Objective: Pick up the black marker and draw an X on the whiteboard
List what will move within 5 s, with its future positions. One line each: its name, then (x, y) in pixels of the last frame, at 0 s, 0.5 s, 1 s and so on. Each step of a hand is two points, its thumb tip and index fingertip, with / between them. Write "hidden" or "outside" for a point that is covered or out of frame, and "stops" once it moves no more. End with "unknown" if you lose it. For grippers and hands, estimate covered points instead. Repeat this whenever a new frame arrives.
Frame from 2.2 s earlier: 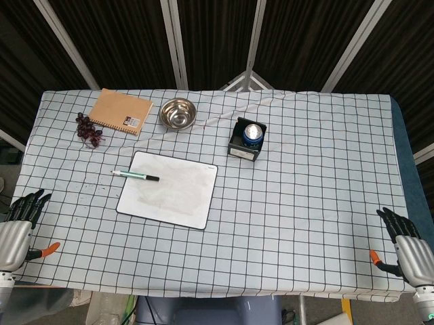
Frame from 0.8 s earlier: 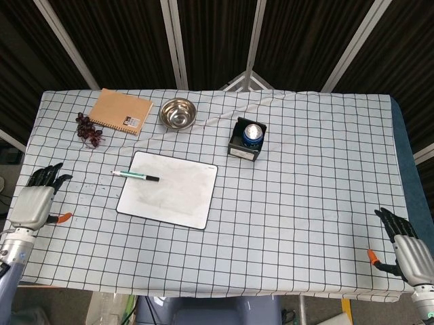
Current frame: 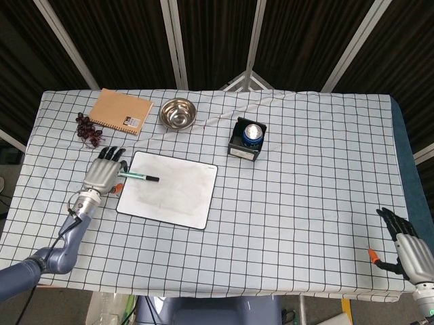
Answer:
green and white marker with black cap: (136, 175) (136, 175) (139, 176) (158, 169) (182, 177) (192, 182) (191, 183) (181, 178) (169, 165) (177, 163) (186, 169)
left robot hand: (122, 185)/(125, 169) (135, 182)/(139, 169) (143, 180)/(145, 173) (164, 173)/(165, 165) (186, 179)/(186, 171) (194, 185)/(194, 177) (193, 186)/(193, 179) (184, 181)/(184, 173) (171, 167)/(171, 159) (180, 166)/(179, 158) (188, 172)/(187, 164)

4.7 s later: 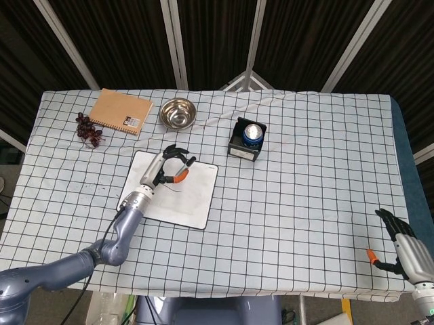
green and white marker with black cap: (185, 168) (187, 170) (184, 172) (172, 176) (166, 163) (176, 163) (185, 170) (187, 172) (189, 174) (191, 168) (182, 165)
left robot hand: (187, 171)/(186, 163) (189, 173)/(188, 165) (187, 174)/(186, 167) (176, 178)/(174, 171) (169, 166)/(168, 158) (179, 166)/(177, 158) (188, 172)/(186, 165) (190, 174)/(188, 167) (192, 177)/(191, 169) (194, 171)/(192, 163) (185, 168)/(184, 160)

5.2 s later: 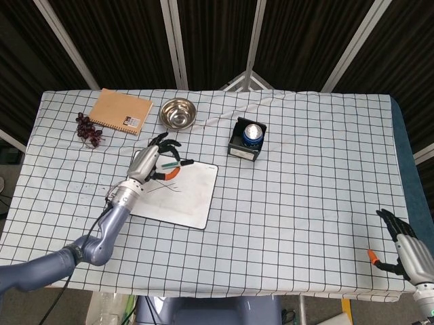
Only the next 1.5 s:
green and white marker with black cap: (175, 165) (124, 176) (109, 182) (115, 187)
left robot hand: (179, 168)/(179, 160) (130, 182)/(130, 173) (106, 195)/(104, 175) (95, 210)/(90, 171)

